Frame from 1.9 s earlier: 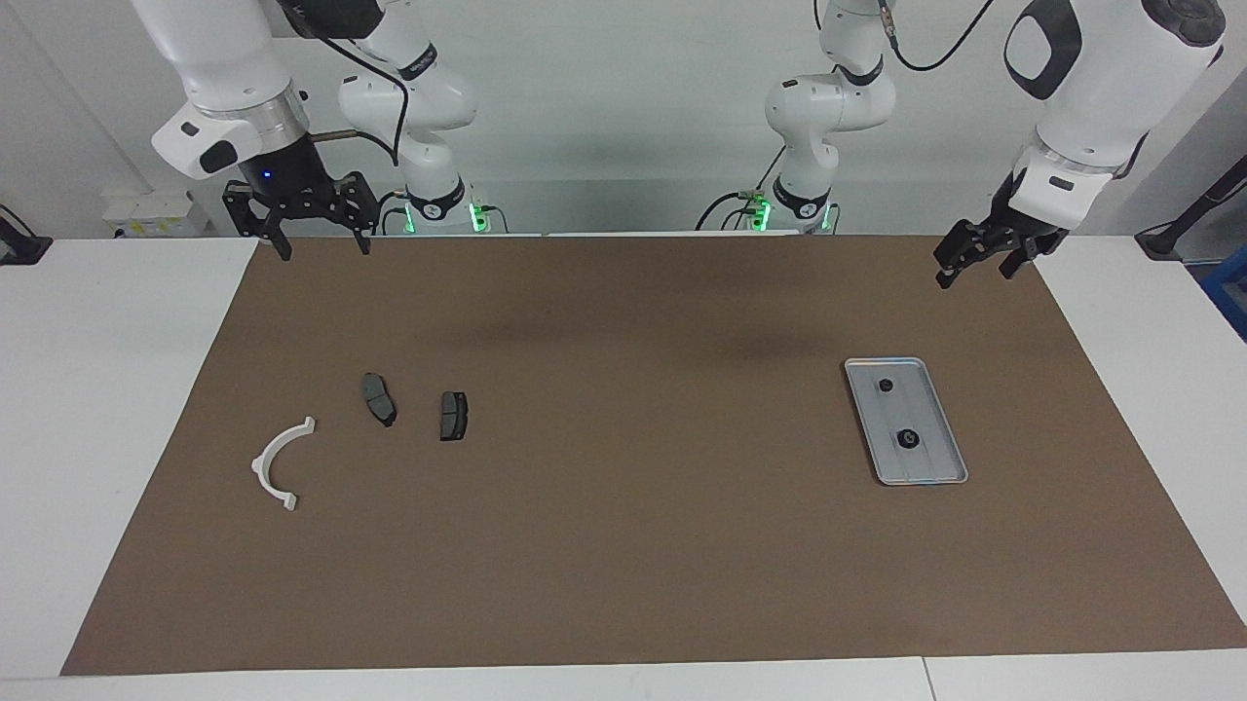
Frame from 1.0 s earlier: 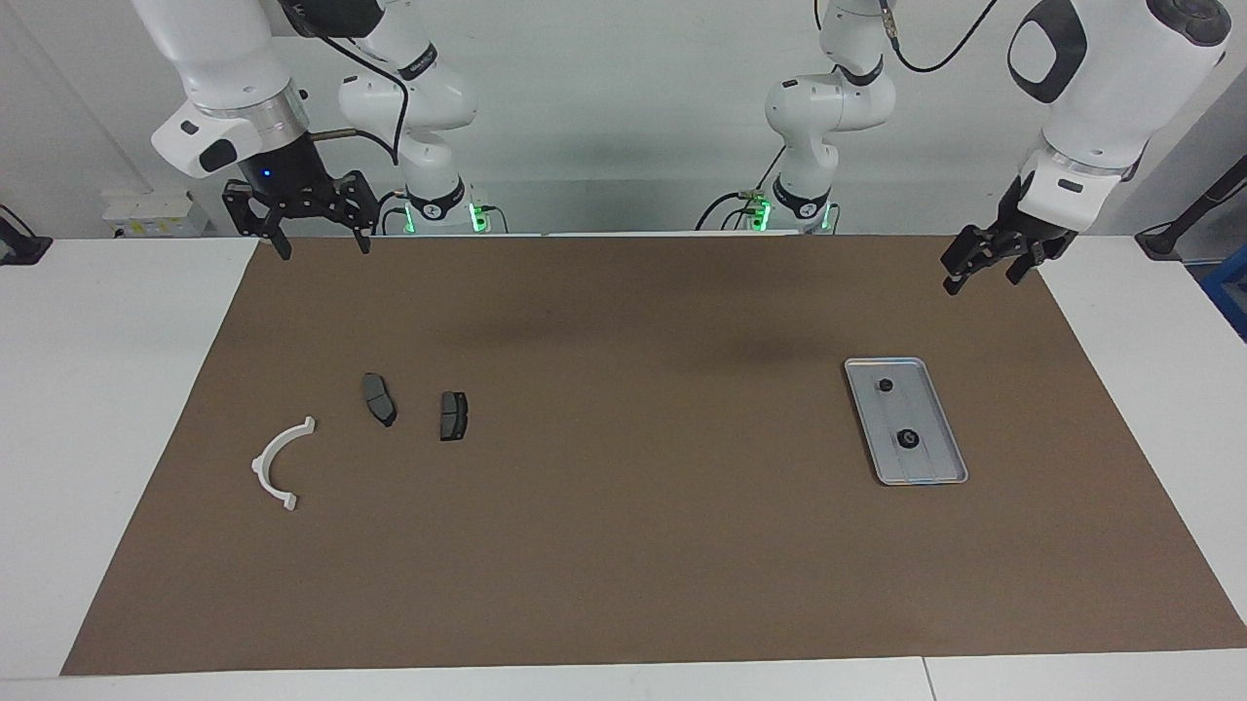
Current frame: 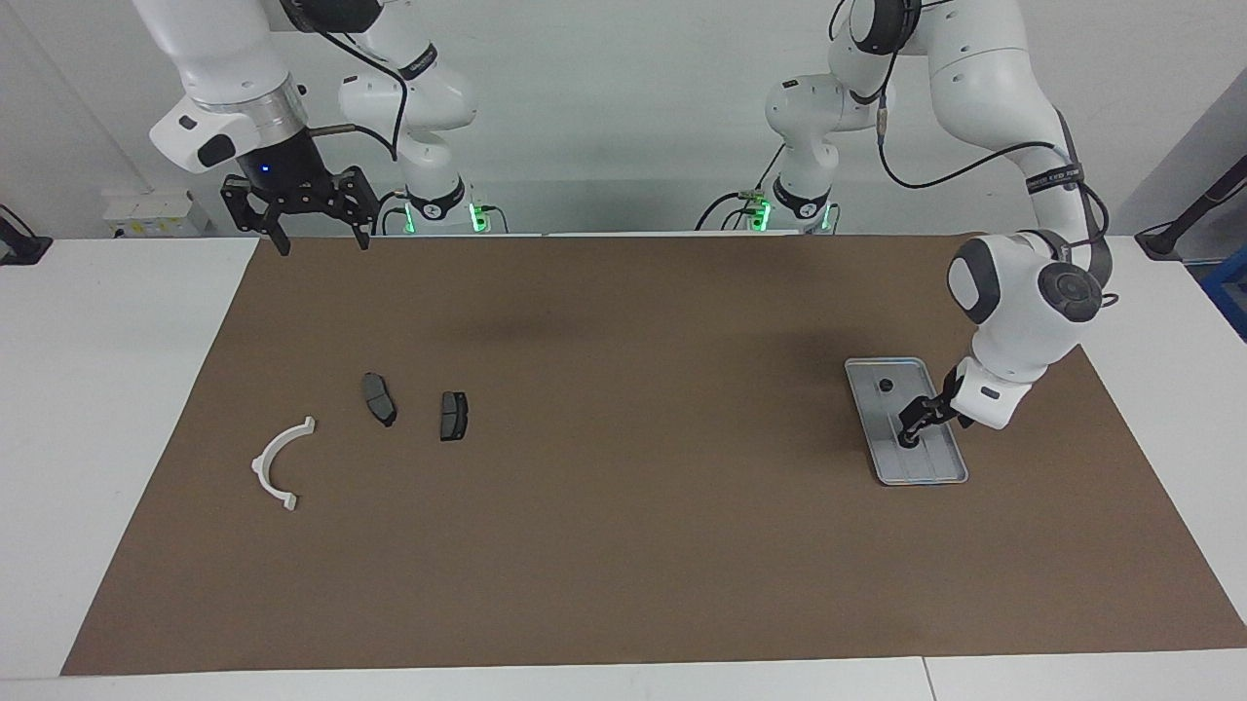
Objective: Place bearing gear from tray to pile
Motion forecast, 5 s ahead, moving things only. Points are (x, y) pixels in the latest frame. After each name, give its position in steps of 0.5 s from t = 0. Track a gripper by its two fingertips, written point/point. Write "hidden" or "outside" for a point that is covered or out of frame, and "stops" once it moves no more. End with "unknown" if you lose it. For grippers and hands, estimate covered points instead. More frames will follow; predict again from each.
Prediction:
larger black bearing gear: (908, 438) (908, 438) (908, 438) (908, 438) (908, 438) (849, 430) (754, 417) (707, 417) stops
robot's left gripper: (914, 433)/(964, 422) (903, 434)/(944, 425) (895, 439)/(934, 430) (894, 440)/(928, 431) (896, 440)/(922, 434) (887, 436)/(903, 430) (741, 420)/(757, 411) (701, 424)/(716, 416) (702, 424)/(719, 415) (715, 429)/(755, 405) (805, 392)/(853, 379)
robot's right gripper: (288, 250)/(362, 245) (286, 250)/(359, 245) (286, 250)/(360, 245) (287, 250)/(360, 245) (287, 250)/(360, 245) (287, 250)/(360, 245) (287, 250)/(360, 245) (324, 253)/(393, 255) (393, 278)/(455, 286) (443, 302)/(495, 316) (542, 335)/(586, 354)

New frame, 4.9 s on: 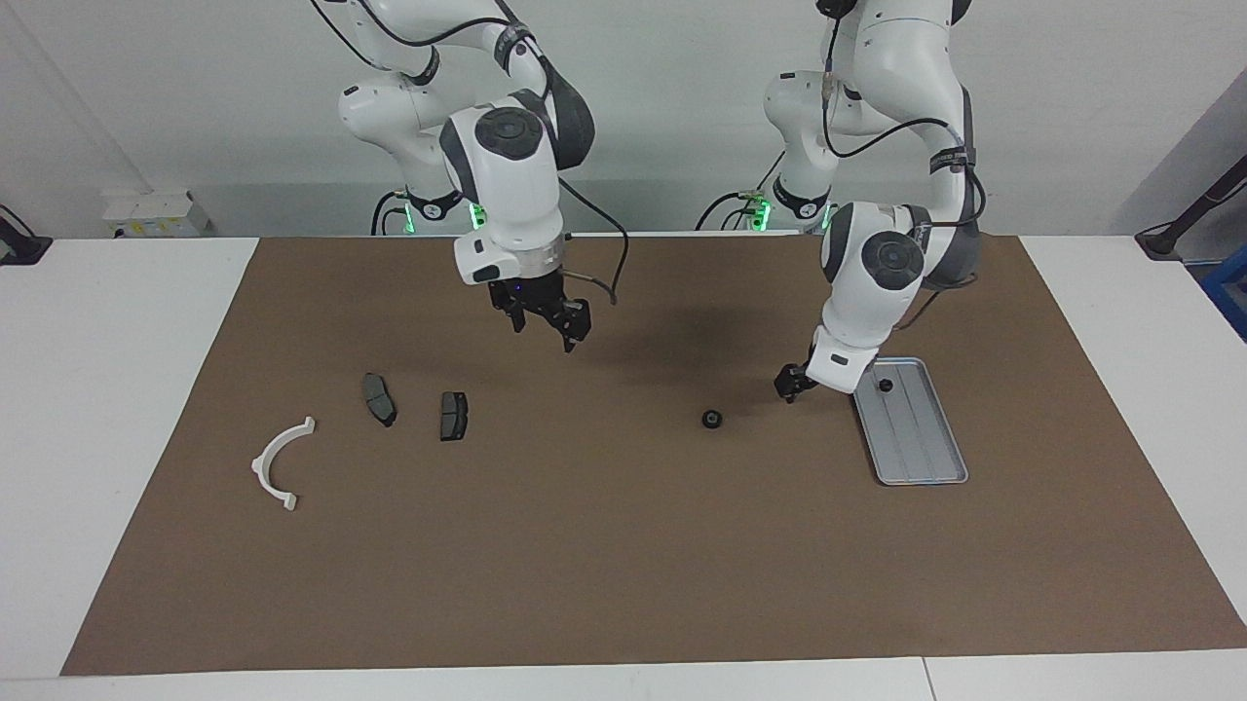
larger black bearing gear: (711, 419) (711, 419) (711, 419) (711, 419) (711, 419) (711, 419) (708, 417) (707, 417) (646, 389) (495, 378) (350, 417)
smaller black bearing gear: (885, 384) (885, 384) (885, 384) (885, 384) (885, 384) (885, 383) (925, 344) (942, 326) (932, 325) (855, 346) (741, 386)
robot's left gripper: (793, 399)/(841, 384) (863, 378)/(911, 374) (884, 388)/(919, 384) (878, 388)/(907, 384) (877, 388)/(902, 384) (884, 386)/(895, 384) (925, 346)/(938, 344) (946, 325)/(959, 323) (944, 325)/(957, 323) (858, 342)/(872, 339) (726, 392)/(738, 387)
robot's right gripper: (524, 330)/(570, 349) (602, 347)/(647, 365) (656, 370)/(700, 387) (679, 384)/(724, 401) (688, 398)/(732, 415) (686, 407)/(725, 423) (696, 410)/(722, 421) (701, 413)/(718, 420) (667, 400)/(685, 408) (472, 353)/(497, 355) (328, 417)/(355, 413)

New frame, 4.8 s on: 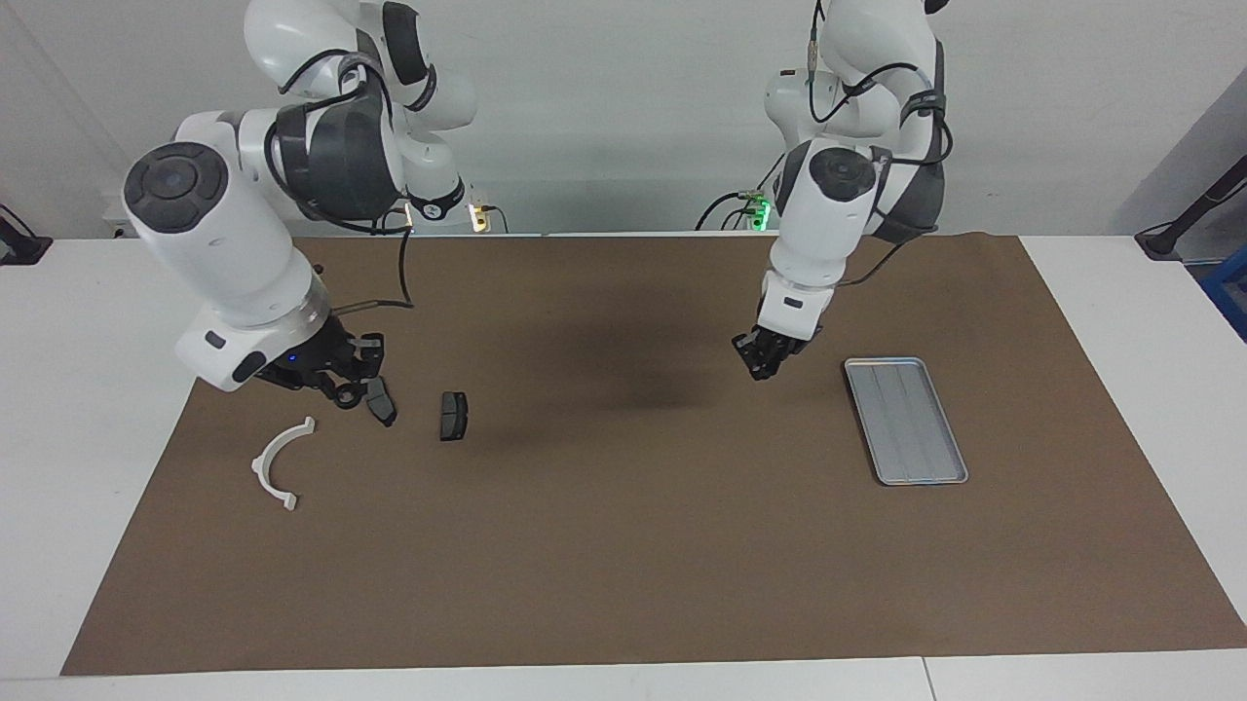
larger black bearing gear: (347, 395) (358, 469) (360, 484) (359, 493) stops
smaller black bearing gear: (758, 374) (701, 416) stops
robot's left gripper: (761, 377)/(773, 372) (700, 419)/(711, 415) (699, 426)/(710, 422) (697, 429)/(712, 423) (781, 407)/(824, 383) (939, 311)/(990, 294) (953, 302)/(1007, 289) stops
robot's right gripper: (337, 391)/(364, 387) (347, 469)/(371, 464) (352, 482)/(374, 478) (347, 496)/(369, 492) (345, 493)/(383, 487) (463, 409)/(523, 414) (601, 358)/(656, 371) (659, 383)/(710, 397) (663, 397)/(713, 413) (672, 400)/(721, 417) (669, 407)/(718, 424)

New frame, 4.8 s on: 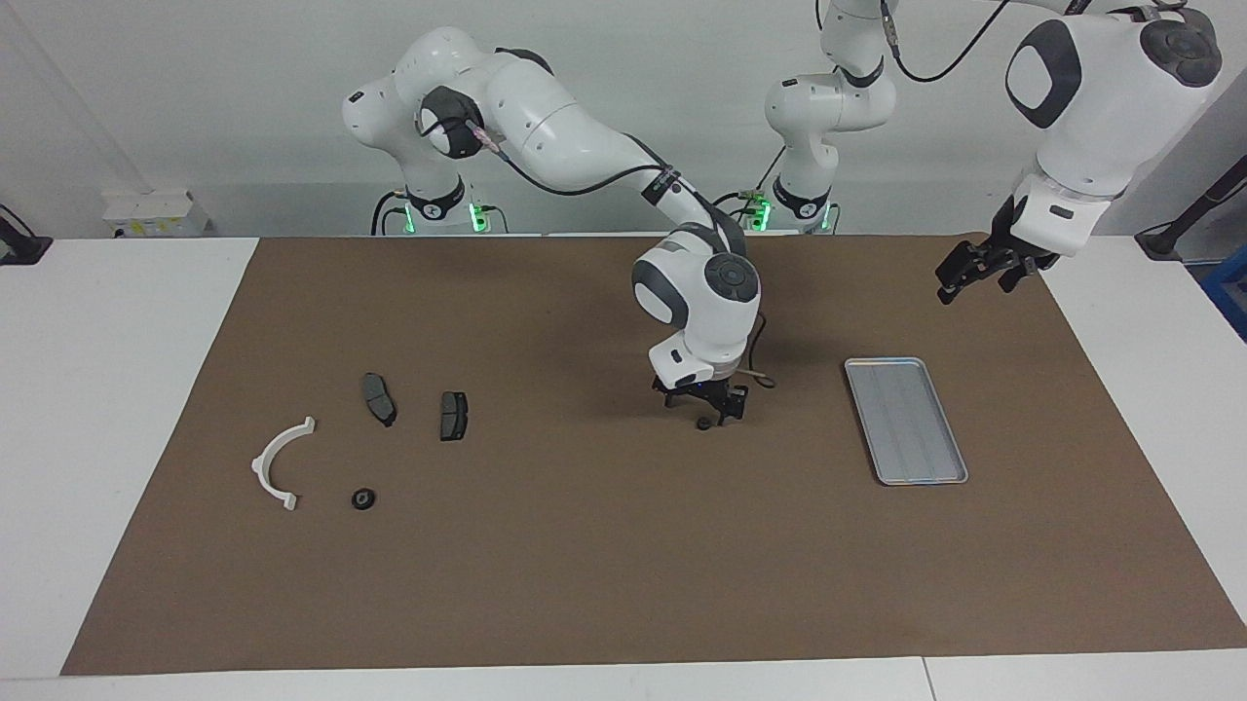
smaller black bearing gear: (701, 423) (701, 423) (701, 423) (696, 424) (662, 429) (611, 438) (486, 476) (441, 512) stops
robot's right gripper: (670, 405)/(719, 422) (677, 411)/(716, 424) (686, 415)/(709, 423) (692, 418)/(703, 422) (688, 419)/(699, 423) (600, 426)/(613, 429) (470, 478)/(484, 477) (432, 510)/(445, 508) (432, 510)/(446, 508) (411, 509)/(465, 499) (394, 508)/(454, 499)

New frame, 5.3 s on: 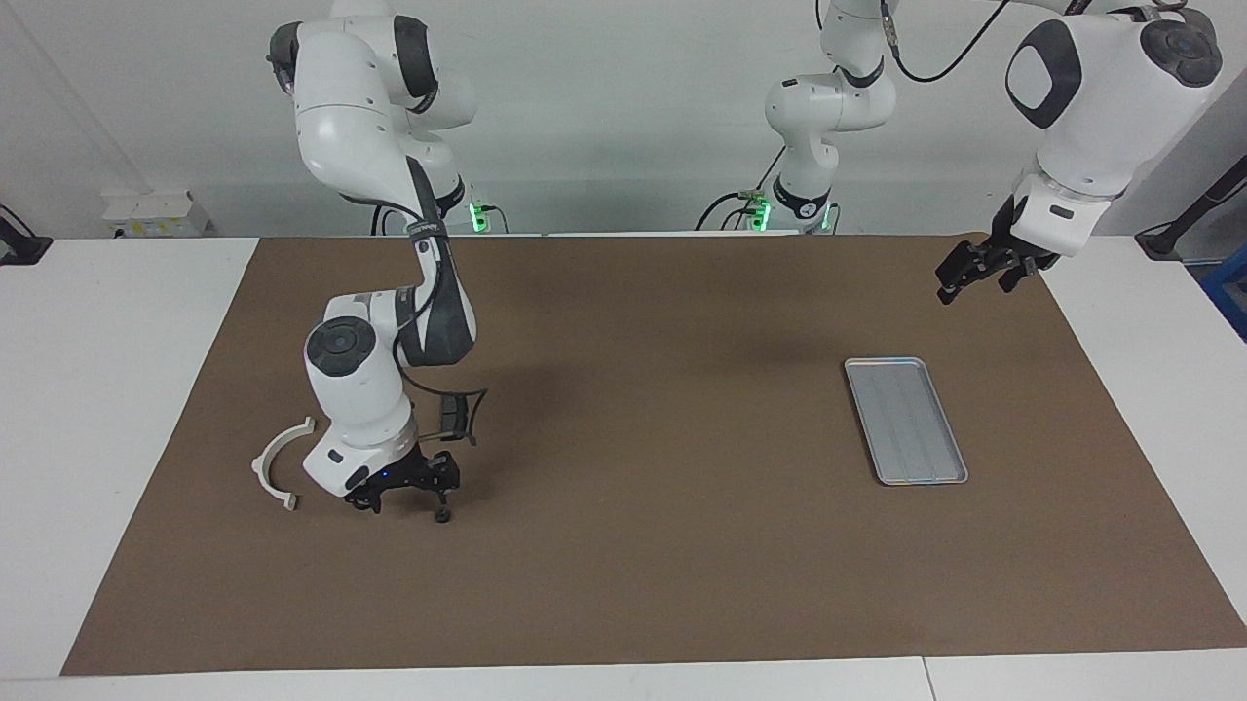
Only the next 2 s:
robot's right gripper: (379, 508)/(440, 501) (334, 446)/(402, 441) (295, 293)/(368, 290) (282, 226)/(353, 224) (284, 230)/(355, 228)

